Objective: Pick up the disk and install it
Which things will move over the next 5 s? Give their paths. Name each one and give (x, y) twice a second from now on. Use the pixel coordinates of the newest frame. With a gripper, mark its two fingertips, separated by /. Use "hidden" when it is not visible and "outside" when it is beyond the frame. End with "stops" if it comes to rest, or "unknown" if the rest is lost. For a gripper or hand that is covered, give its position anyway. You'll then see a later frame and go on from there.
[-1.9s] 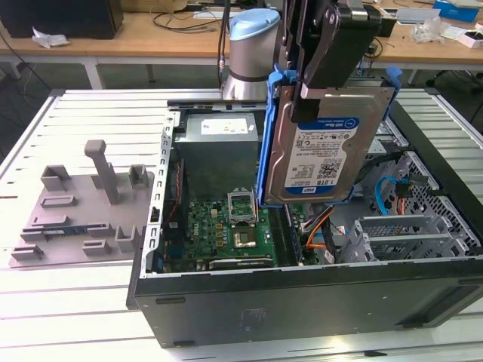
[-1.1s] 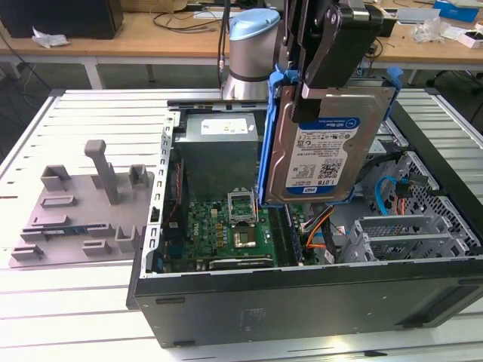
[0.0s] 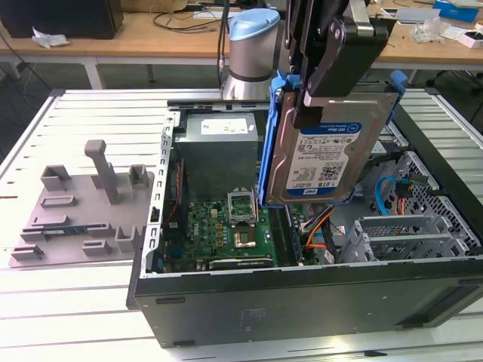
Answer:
hard disk in blue caddy: (326, 143) (333, 147) (343, 150) (356, 152) (369, 154) (382, 157) (395, 159) (417, 161) (436, 162) (456, 166) (455, 165)
gripper: (300, 108)/(307, 125) (303, 113)/(311, 131) (315, 115)/(323, 134) (327, 118)/(336, 137) (338, 121)/(347, 140) (353, 123)/(364, 143) (374, 126)/(387, 146) (393, 128)/(407, 148) (417, 130)/(432, 150) (444, 131)/(461, 151) (446, 132)/(463, 152)

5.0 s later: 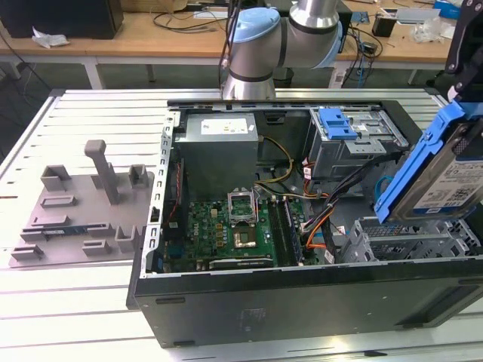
hard disk in blue caddy: (455, 165) (452, 165) (450, 164) (450, 164) (450, 164) (450, 164) (448, 162) (446, 164) (444, 168) (443, 170) (441, 173)
gripper: (446, 132)/(463, 152) (441, 131)/(457, 151) (438, 131)/(453, 150) (437, 131)/(453, 150) (438, 130)/(453, 150) (438, 131)/(453, 150) (434, 129)/(449, 148) (432, 132)/(447, 151) (430, 135)/(444, 154) (427, 139)/(442, 157) (426, 142)/(440, 161)

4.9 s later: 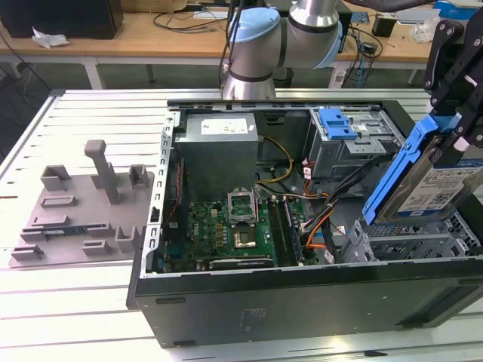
hard disk in blue caddy: (442, 173) (440, 175) (440, 176) (440, 177) (441, 178) (443, 181) stops
gripper: (426, 141)/(440, 160) (424, 143)/(438, 162) (424, 145)/(437, 164) (424, 146)/(437, 164) (425, 147)/(438, 166) (426, 149)/(440, 168) stops

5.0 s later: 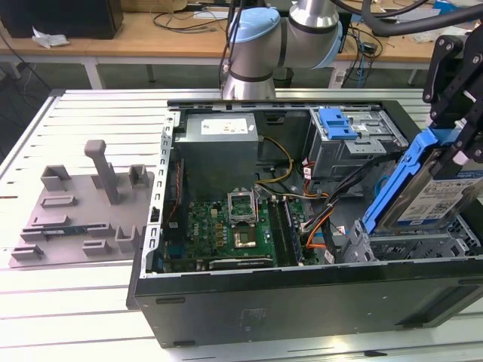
hard disk in blue caddy: (442, 184) (441, 185) (439, 187) (438, 189) (436, 192) (434, 196) (430, 201) (426, 205) (422, 210) (413, 220) (389, 244)
gripper: (426, 153)/(439, 172) (424, 154)/(438, 173) (423, 155)/(437, 174) (422, 158)/(435, 177) (421, 160)/(434, 179) (419, 162)/(432, 181) (416, 167)/(428, 186) (412, 172)/(424, 191) (408, 180)/(419, 198) (405, 184)/(416, 203) (402, 181)/(418, 209)

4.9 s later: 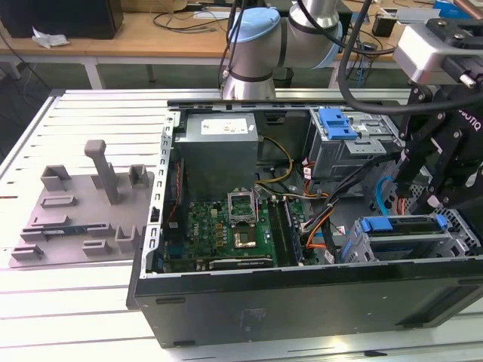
gripper: (403, 182)/(417, 208) (402, 181)/(418, 209) (402, 181)/(418, 209) (402, 181)/(418, 209) (400, 179)/(416, 207) (394, 162)/(410, 186) (402, 169)/(420, 192) (416, 170)/(436, 192) (433, 168)/(453, 189) (438, 159)/(459, 177) (435, 155)/(456, 171)

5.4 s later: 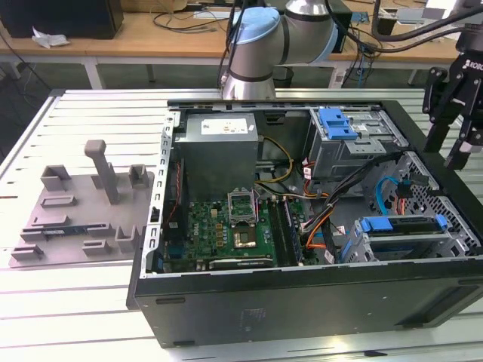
gripper: (430, 152)/(451, 167) (425, 152)/(445, 166) (422, 154)/(440, 168) (419, 157)/(437, 171) (416, 159)/(432, 173) (413, 162)/(427, 176) (410, 164)/(423, 178) (410, 164)/(423, 178) (412, 164)/(425, 178) (415, 165)/(429, 178) (417, 165)/(431, 177)

